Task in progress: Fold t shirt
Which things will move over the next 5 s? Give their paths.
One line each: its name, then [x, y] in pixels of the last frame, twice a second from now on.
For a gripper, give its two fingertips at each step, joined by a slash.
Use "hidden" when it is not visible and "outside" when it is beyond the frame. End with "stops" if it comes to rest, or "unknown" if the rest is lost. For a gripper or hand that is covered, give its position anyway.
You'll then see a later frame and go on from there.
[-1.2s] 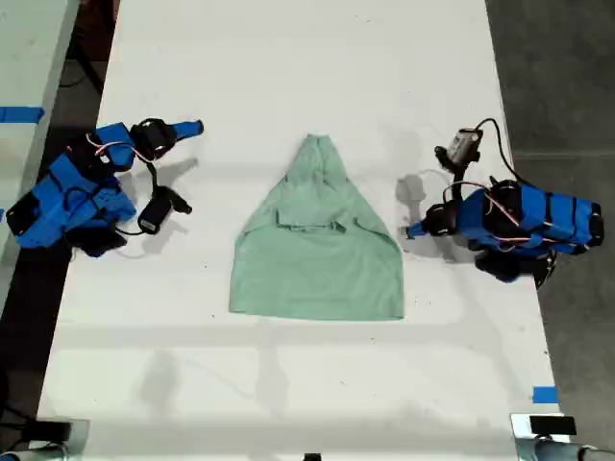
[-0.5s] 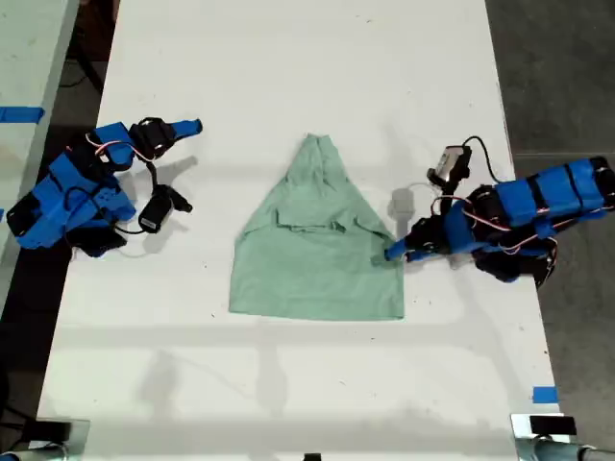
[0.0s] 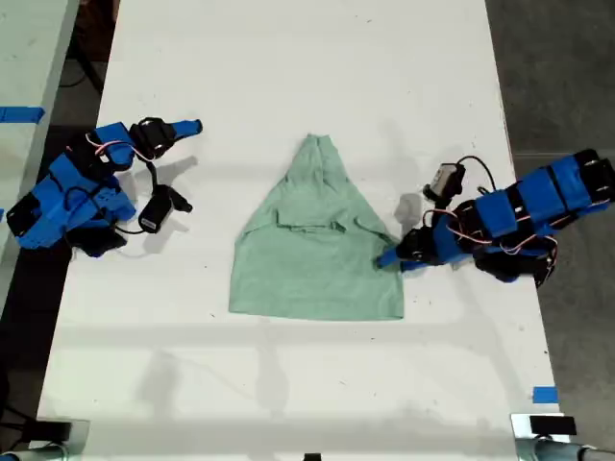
robot's right gripper: [406, 269]/[391, 264] [416, 257]/[414, 256] [362, 253]/[360, 253] [313, 261]/[288, 263] [351, 242]/[325, 243] [414, 231]/[412, 230] stops

